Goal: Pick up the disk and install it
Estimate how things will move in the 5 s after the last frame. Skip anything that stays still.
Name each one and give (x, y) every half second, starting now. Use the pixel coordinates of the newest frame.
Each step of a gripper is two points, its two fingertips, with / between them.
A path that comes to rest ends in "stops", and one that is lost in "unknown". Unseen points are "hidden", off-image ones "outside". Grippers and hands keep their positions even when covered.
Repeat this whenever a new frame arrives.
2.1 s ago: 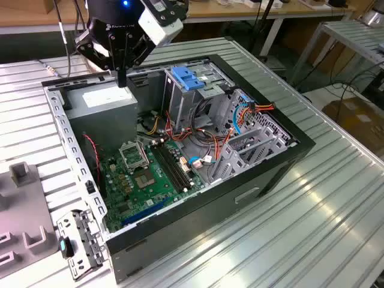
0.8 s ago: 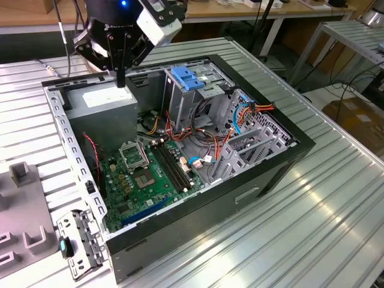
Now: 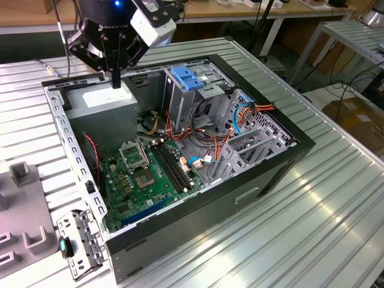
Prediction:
gripper: (116, 86)/(116, 86) (113, 87)/(113, 87) (107, 88)/(106, 88) (105, 88)/(104, 88) (102, 89)/(101, 89) (99, 89)/(99, 89) (96, 90)/(96, 90) (93, 91)/(93, 91) (88, 92)/(88, 92) (84, 93)/(83, 93) (79, 94)/(78, 94)

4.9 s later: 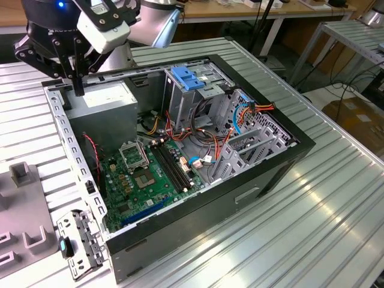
gripper: (80, 93)/(79, 93) (75, 94)/(75, 94) (68, 96)/(68, 96) (62, 97)/(62, 97) (57, 98)/(57, 98) (52, 99)/(52, 99) (47, 100)/(47, 100) (41, 101)/(41, 101) (36, 102)/(35, 103) (30, 104)/(30, 104) (24, 105)/(23, 105)

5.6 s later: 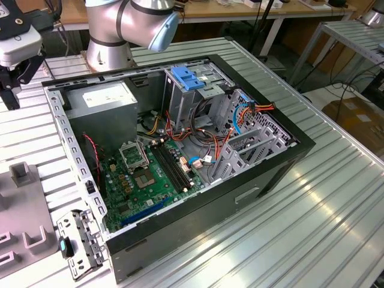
gripper: (15, 107)/(15, 107) (8, 108)/(8, 108) (2, 110)/(1, 110) outside outside outside outside outside outside outside outside

